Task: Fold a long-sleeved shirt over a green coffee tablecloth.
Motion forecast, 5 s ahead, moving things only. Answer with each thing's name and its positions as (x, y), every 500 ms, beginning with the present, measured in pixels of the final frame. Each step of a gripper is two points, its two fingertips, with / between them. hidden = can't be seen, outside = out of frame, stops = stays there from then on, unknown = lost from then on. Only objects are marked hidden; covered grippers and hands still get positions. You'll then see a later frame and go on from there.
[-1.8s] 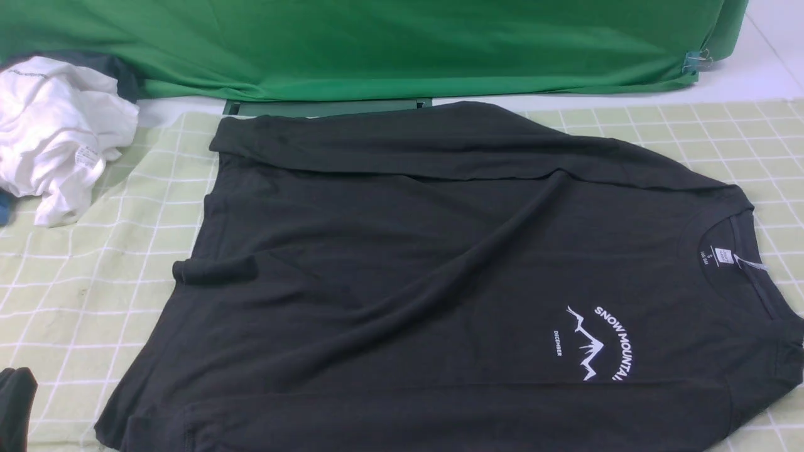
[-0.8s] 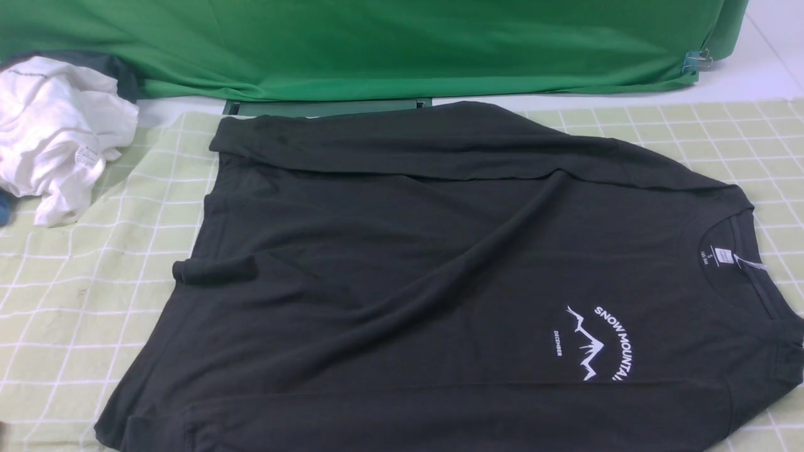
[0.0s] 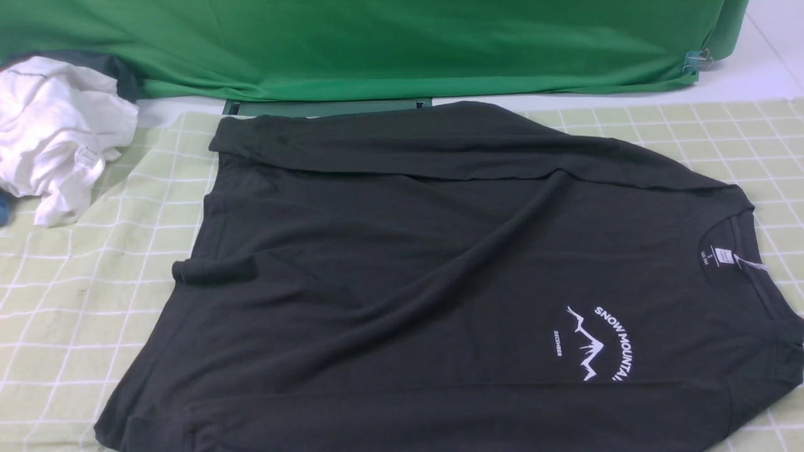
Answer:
robot's left gripper: outside outside (124, 389)/(124, 389) (135, 412)/(136, 413) (126, 409)/(174, 415) (145, 425)/(167, 426) (151, 397)/(153, 397) (187, 160)/(190, 161) (225, 165)/(227, 166) (184, 185)/(220, 202) (136, 362)/(138, 362)
robot's right gripper: outside outside outside (750, 265)/(756, 263) (741, 267)/(750, 264) (741, 268)/(751, 264) (740, 268)/(752, 263) (738, 256)/(751, 251) (737, 255)/(751, 249) (736, 256)/(751, 250) (718, 286)/(733, 281)

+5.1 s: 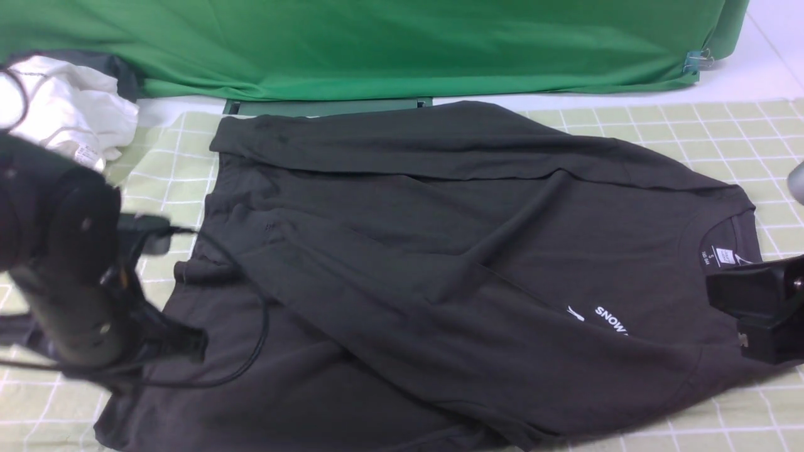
black long-sleeved shirt: (437, 289) (437, 289) (437, 289) (436, 291) (433, 295) (433, 298) (436, 311) stops
robot's left gripper: (124, 388)/(126, 388) (71, 401)/(91, 399) (98, 431)/(149, 426) outside outside outside outside outside (66, 308)/(85, 305) (161, 151)/(167, 150) (172, 175)/(211, 172)
robot's right gripper: (715, 288)/(729, 283) (714, 300)/(730, 294) (712, 307)/(728, 301) (657, 390)/(668, 374) outside/(545, 410) outside/(525, 440) outside outside (523, 442)/(550, 381) (601, 338)/(601, 337) (638, 326)/(638, 326)

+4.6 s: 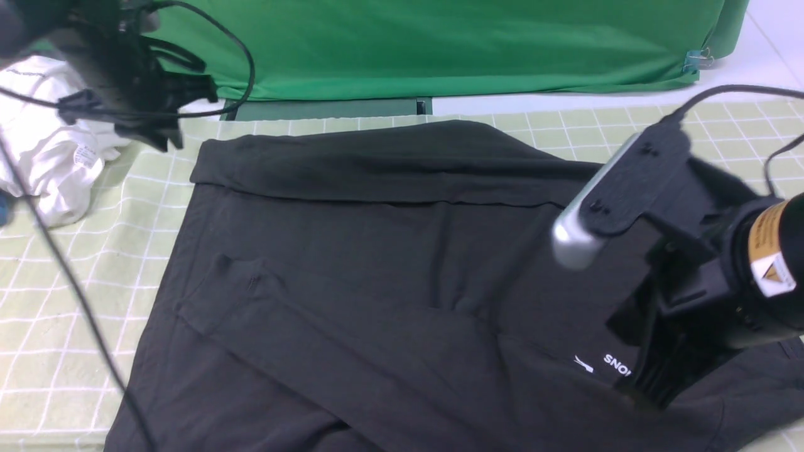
robot's left gripper: (170, 143)/(183, 141) (175, 174)/(214, 171) (199, 173)/(206, 173) (192, 153)/(193, 153) (174, 137)/(176, 137) (167, 263)/(169, 263) (179, 368)/(181, 368) (136, 402)/(181, 402) outside outside outside
robot's right gripper: (621, 326)/(621, 326) (638, 326)/(638, 326) (638, 327)/(638, 326) (638, 327)/(639, 326) (679, 261)/(680, 260) (686, 240)/(687, 239) (682, 238)/(684, 236) (681, 249)/(685, 245) (676, 247)/(682, 241) stops

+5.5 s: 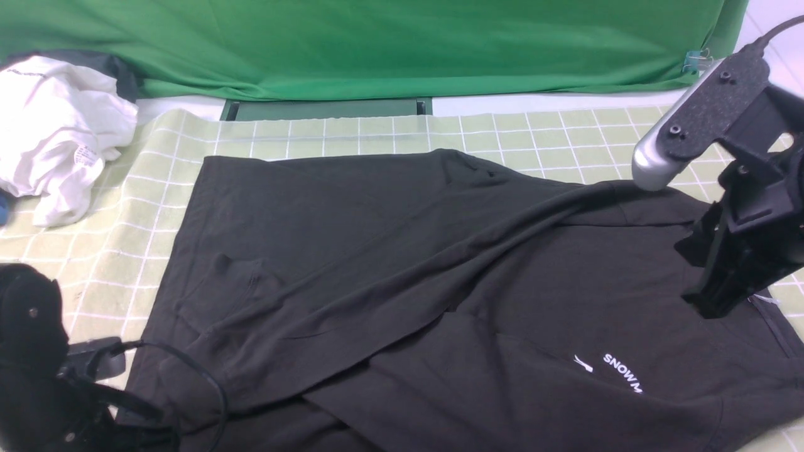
black long-sleeved shirt: (438, 326) (435, 329) (435, 329) (435, 326) (438, 296) (444, 254) (447, 237) (450, 226) stops
robot's left gripper: outside outside outside outside (112, 310)/(114, 310) (173, 166)/(174, 165) (198, 148)/(199, 147) (157, 117)/(184, 109) (365, 161)/(366, 161) (356, 200)/(357, 200) (311, 166)/(312, 166)
robot's right gripper: (690, 250)/(699, 239) (637, 415)/(642, 400) outside outside (561, 331)/(563, 325) (535, 177)/(537, 173) (509, 152)/(511, 148) (506, 128)/(530, 94) (627, 51)/(627, 51) (658, 68)/(658, 68) (623, 67)/(623, 67)

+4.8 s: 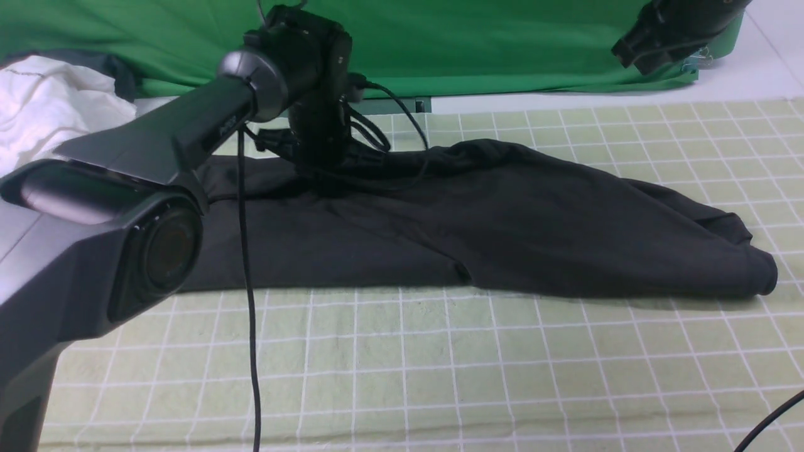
black long-sleeved shirt: (450, 226) (447, 224) (445, 222) (445, 222) (445, 222) (447, 220) (448, 218) (448, 217) (448, 217) (497, 219) (489, 218)
robot's left gripper: (326, 189)/(326, 190) (262, 116)/(263, 116) (239, 212)/(240, 213) (238, 255)/(239, 255) (238, 254)/(239, 254) (238, 254)/(239, 254) (233, 234)/(234, 234) (192, 194)/(193, 194) (176, 214)/(177, 214) stops
robot's right gripper: (638, 65)/(638, 65) (624, 86)/(624, 86) (718, 151)/(729, 148) (671, 225)/(696, 216) (677, 225)/(679, 225) (693, 172)/(694, 171) (711, 158)/(744, 147) (752, 204)/outside (707, 240)/(748, 241) (797, 211)/outside (706, 116)/(713, 116)

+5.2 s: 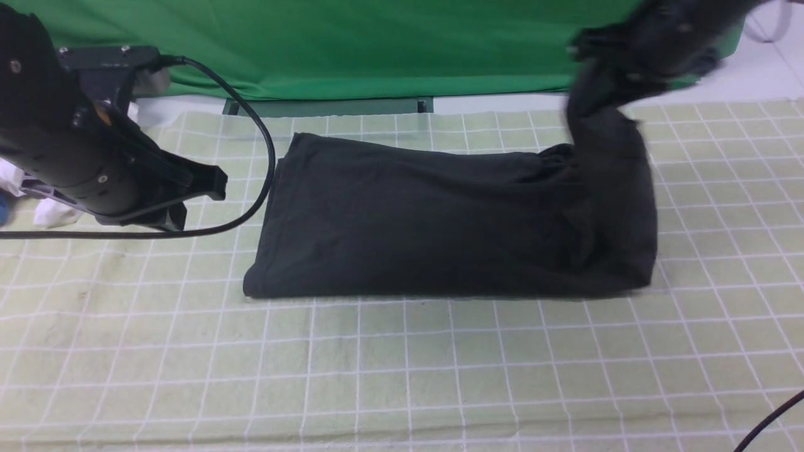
black long-sleeved shirt: (462, 216) (410, 211) (401, 220) stops
robot's left gripper: (174, 219)/(175, 219) (143, 179)/(145, 179) (137, 180)/(138, 180) (137, 181)/(138, 180) (243, 196)/(244, 196) (307, 219)/(308, 219) (270, 249)/(271, 249) (191, 111)/(193, 111) outside outside outside
robot's right gripper: (576, 107)/(583, 107) (360, 111)/(367, 112) (282, 174)/(294, 177) (289, 164)/(329, 161) (462, 82)/(463, 82) (481, 195)/(482, 195) (512, 258)/(512, 258) (586, 97)/(587, 97) outside outside outside

